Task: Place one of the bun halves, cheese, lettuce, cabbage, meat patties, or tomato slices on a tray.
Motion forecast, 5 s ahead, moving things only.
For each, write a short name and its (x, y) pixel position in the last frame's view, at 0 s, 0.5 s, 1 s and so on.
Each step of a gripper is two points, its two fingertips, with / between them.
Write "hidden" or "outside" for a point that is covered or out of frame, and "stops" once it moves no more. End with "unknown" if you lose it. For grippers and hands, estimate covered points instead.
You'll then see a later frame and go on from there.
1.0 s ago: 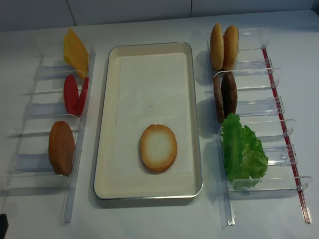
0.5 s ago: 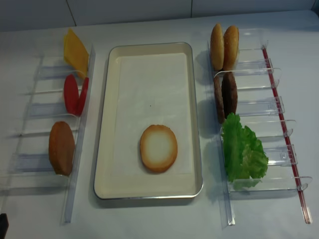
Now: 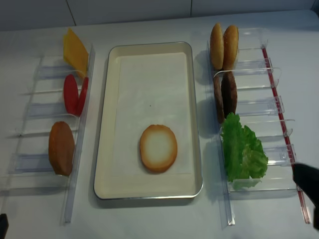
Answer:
green lettuce leaf: (233, 147) (233, 147) (233, 147) (230, 138) (227, 129) (212, 128) (178, 137) (144, 143) (141, 149) (148, 150) (153, 149)
right black gripper: (294, 179)/(293, 166) (257, 133)/(255, 119) (228, 142)/(230, 129) (228, 132)/(228, 120) (228, 123)/(226, 111) (212, 122)/(210, 110) (173, 129)/(171, 118) (130, 127)/(129, 117) (127, 132)/(127, 122) (136, 135)/(135, 126) (142, 137)/(141, 128)

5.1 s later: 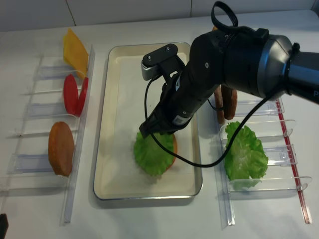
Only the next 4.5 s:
right black gripper: (144, 137)/(143, 128) (148, 138)/(147, 128) (152, 132)/(151, 122) (197, 143)/(195, 131) (254, 158)/(253, 145) (311, 174)/(310, 159) outside outside outside outside

